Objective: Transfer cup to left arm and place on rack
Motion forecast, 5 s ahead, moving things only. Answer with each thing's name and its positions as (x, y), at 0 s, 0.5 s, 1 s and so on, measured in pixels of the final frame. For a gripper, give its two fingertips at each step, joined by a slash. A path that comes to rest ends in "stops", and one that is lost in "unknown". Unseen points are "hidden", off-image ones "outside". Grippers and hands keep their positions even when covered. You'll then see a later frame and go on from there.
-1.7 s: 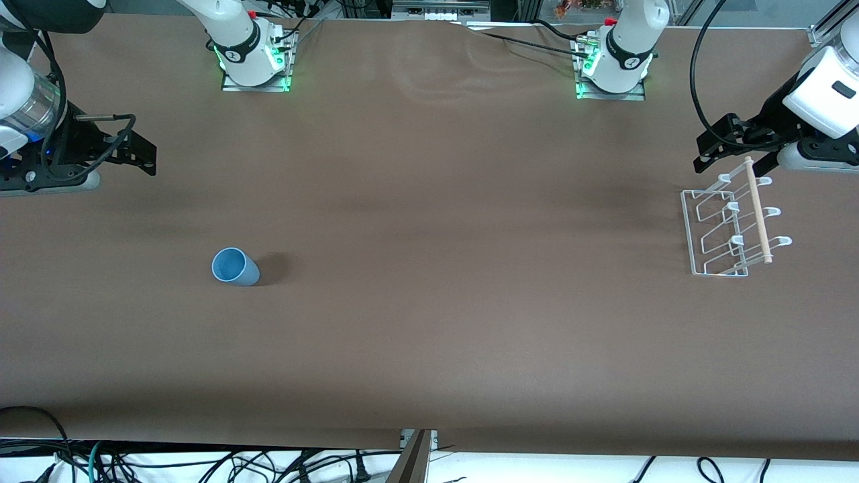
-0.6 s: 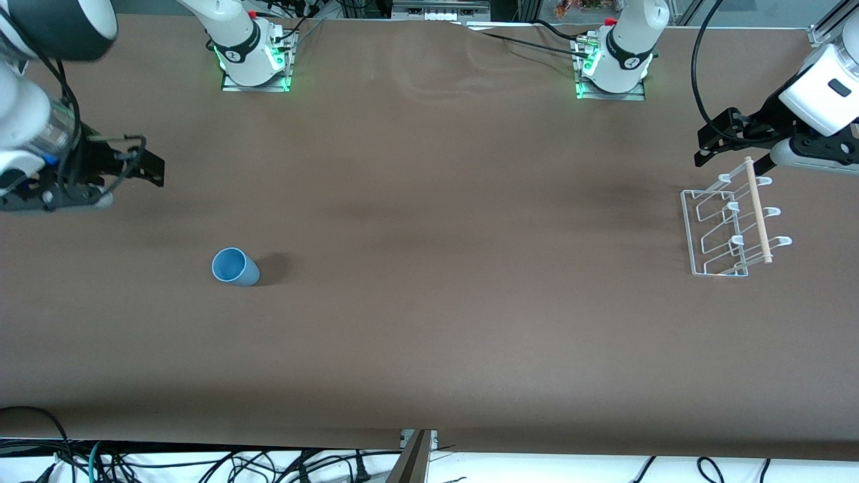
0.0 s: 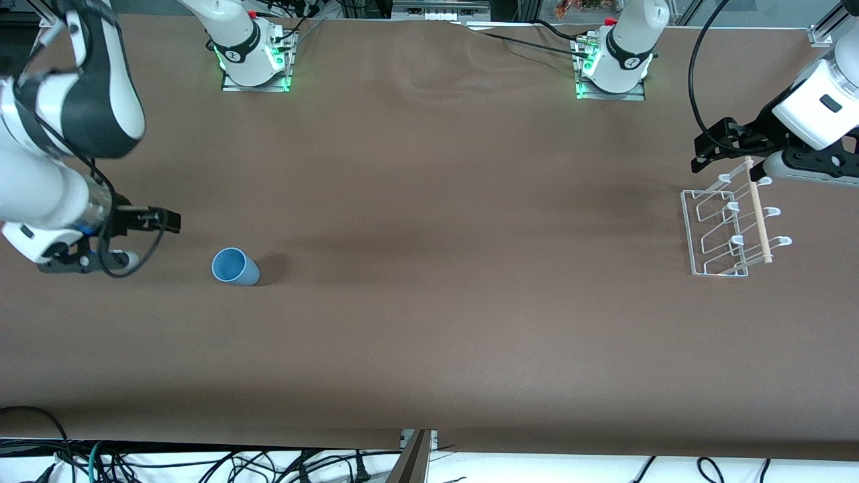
blue cup: (235, 267) (235, 267) (235, 267) (235, 267) (235, 267) (261, 267) (294, 266) (363, 250) (438, 226) (481, 209) (499, 200)
robot's left gripper: (692, 169)/(745, 177) (703, 171)/(756, 178) (703, 171)/(756, 178) (703, 170)/(756, 177) (701, 167)/(754, 175) (703, 169)/(756, 176) (706, 176)/(759, 183) (700, 180)/(753, 187) (654, 187)/(698, 204) (604, 180)/(635, 222) (557, 200)/(570, 252)
robot's right gripper: (126, 230)/(174, 228) (150, 256)/(194, 253) (179, 260)/(217, 258) (191, 262)/(227, 260) (209, 262)/(228, 262) (220, 268)/(221, 268) (258, 270)/(260, 270) (347, 252)/(349, 252) (428, 217)/(430, 217) (471, 201)/(472, 202) (483, 192)/(485, 192)

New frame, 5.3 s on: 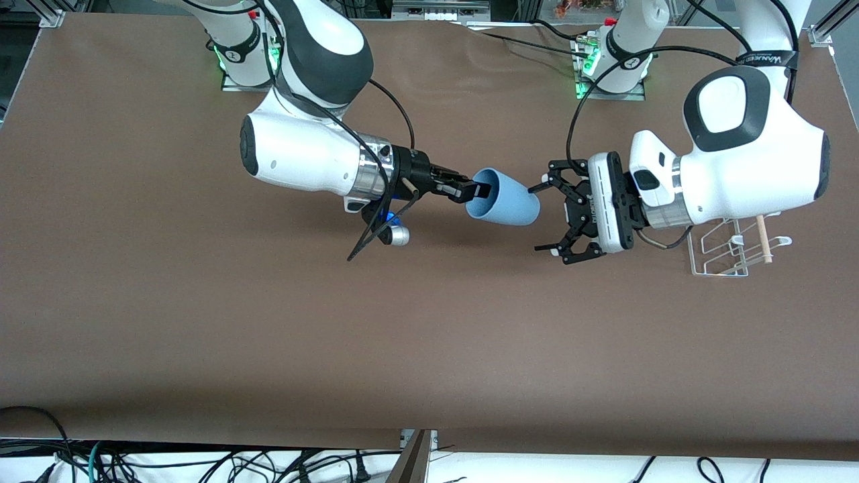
blue cup: (503, 197) (503, 197) (503, 197) (516, 199) (569, 204) (619, 209) hidden (770, 190) (764, 191) (752, 196) (723, 213)
robot's left gripper: (527, 193)/(535, 245) (501, 175)/(502, 227) (498, 183)/(498, 226) (503, 184)/(505, 227) (542, 181)/(547, 222) (621, 191)/(638, 228) (716, 191)/(732, 224) (763, 178)/(770, 211) (766, 179)/(771, 211) (752, 185)/(758, 215) (749, 184)/(758, 221)
robot's right gripper: (486, 190)/(487, 191) (486, 190)/(488, 191) (486, 191)/(487, 192) (481, 189)/(491, 195) (425, 200)/(451, 219) (345, 223)/(379, 234) (232, 247)/(276, 251) (136, 235)/(186, 238) (113, 215)/(165, 219) (83, 205)/(137, 210) (72, 196)/(128, 197)

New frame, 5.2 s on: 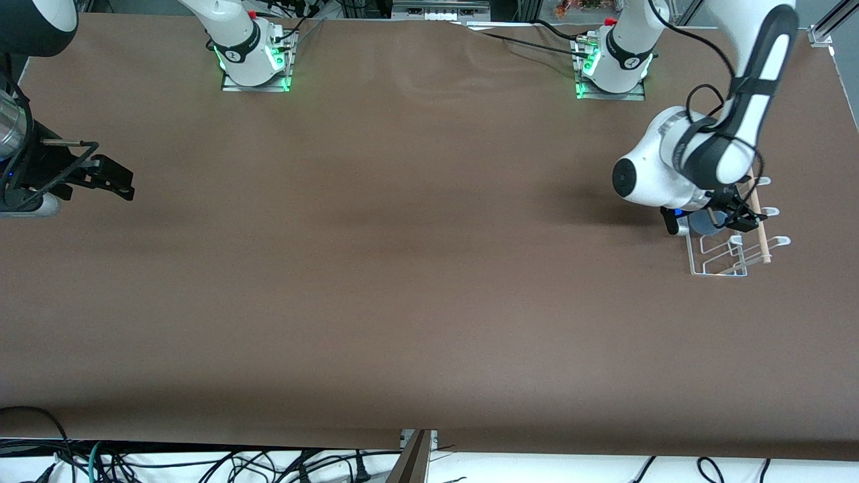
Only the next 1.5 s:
robot's left gripper: (746, 183)/(761, 219) (701, 194)/(740, 220) (661, 210)/(711, 221) (661, 205)/(711, 207)

